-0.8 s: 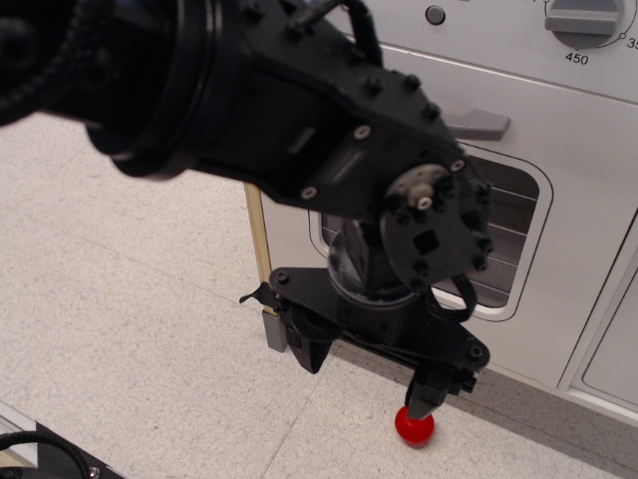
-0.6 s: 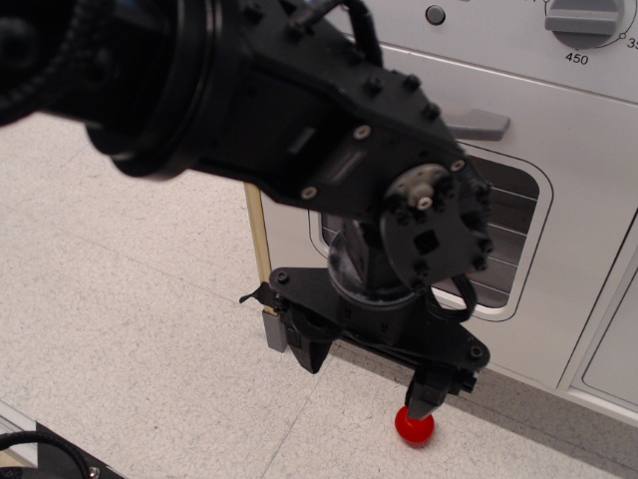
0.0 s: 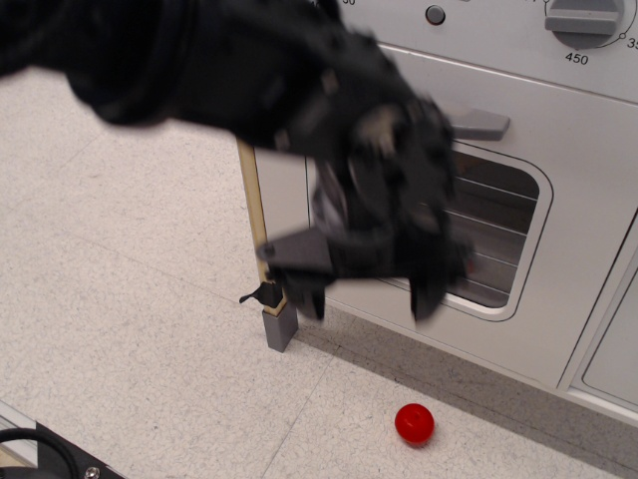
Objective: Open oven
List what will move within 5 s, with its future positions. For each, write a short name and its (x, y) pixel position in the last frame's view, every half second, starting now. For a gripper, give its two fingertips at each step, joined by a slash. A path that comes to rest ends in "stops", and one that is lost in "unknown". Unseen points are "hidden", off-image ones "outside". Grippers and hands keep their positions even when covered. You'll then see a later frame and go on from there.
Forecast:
white oven door with window and gray handle: (433, 200) (433, 200) (433, 200) (433, 200) (433, 200) (427, 207) (404, 232) (380, 257) (357, 282) (353, 284) (351, 285)
black robot gripper: (315, 319)/(421, 321) (330, 228)/(408, 180) (356, 178)/(403, 114) (377, 159)/(408, 92) (386, 168)/(414, 106) (375, 179)/(408, 115) (331, 193)/(376, 134) (286, 207)/(344, 153) (242, 222)/(312, 172) (221, 192)/(300, 151) (247, 161)/(335, 119)

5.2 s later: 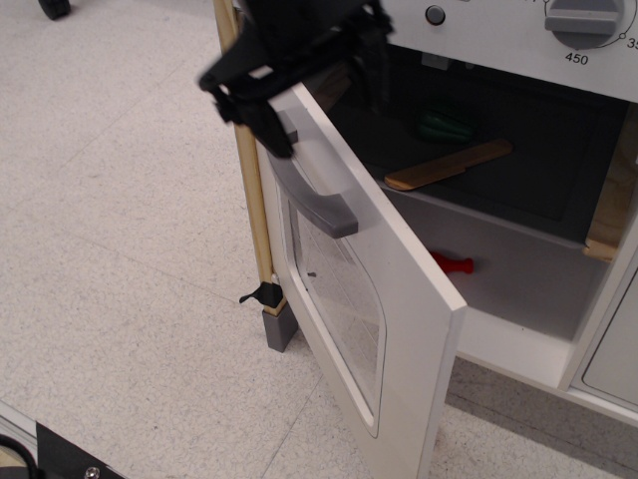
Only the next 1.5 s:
white oven door with window and gray handle: (352, 285) (337, 289) (323, 293) (311, 296)
black robot gripper: (286, 157)/(378, 110) (270, 198)/(366, 160) (253, 239)/(355, 210) (240, 271)/(346, 249)

